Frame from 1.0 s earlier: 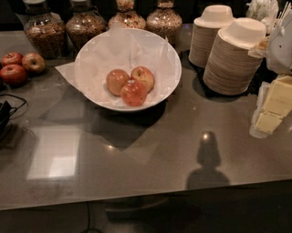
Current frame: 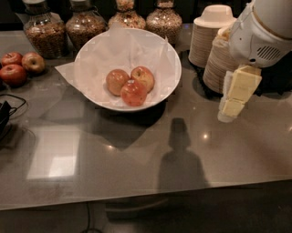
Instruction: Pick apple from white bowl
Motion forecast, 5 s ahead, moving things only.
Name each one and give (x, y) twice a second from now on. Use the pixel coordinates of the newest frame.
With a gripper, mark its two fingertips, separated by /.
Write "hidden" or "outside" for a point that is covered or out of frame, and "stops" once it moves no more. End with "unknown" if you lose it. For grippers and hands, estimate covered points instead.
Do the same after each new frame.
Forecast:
robot gripper: (224, 118)/(219, 34) (217, 115)/(209, 35) (209, 111)/(198, 37) (192, 102)/(187, 30) (175, 92)/(175, 23) (158, 85)/(162, 23) (144, 82)/(144, 36) (129, 80)/(127, 49) (121, 82)/(119, 53) (117, 87)/(117, 57) (113, 92)/(116, 61)

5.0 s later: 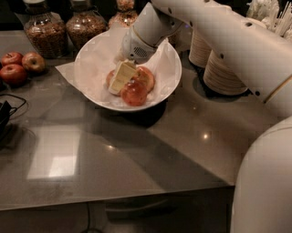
red-yellow apple: (118, 82) (118, 82) (118, 82) (118, 82) (118, 83) (117, 84) (116, 84) (115, 84) (115, 83) (119, 75) (124, 71)
red apple: (134, 93) (134, 93) (134, 93) (134, 93) (134, 93) (135, 94) (136, 94) stops
robot gripper: (113, 92)/(116, 61) (111, 94)/(115, 65) (110, 96)/(115, 68) (110, 97)/(115, 70) (111, 99)/(115, 72) (112, 99)/(116, 74) (112, 98)/(117, 75) (112, 97)/(117, 75) (113, 96)/(117, 74) (118, 89)/(122, 64) (125, 85)/(126, 58)

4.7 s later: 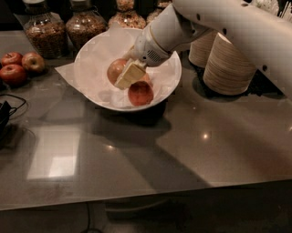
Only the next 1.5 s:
red-yellow apple: (120, 72) (127, 70) (133, 69) (138, 67)
red apple: (141, 93) (137, 94) (134, 95) (131, 96)
red-yellow apple: (140, 83) (137, 82) (135, 82) (133, 82)
robot gripper: (120, 86)/(123, 61) (128, 85)/(128, 57) (136, 83)/(132, 53) (141, 82)/(135, 50)

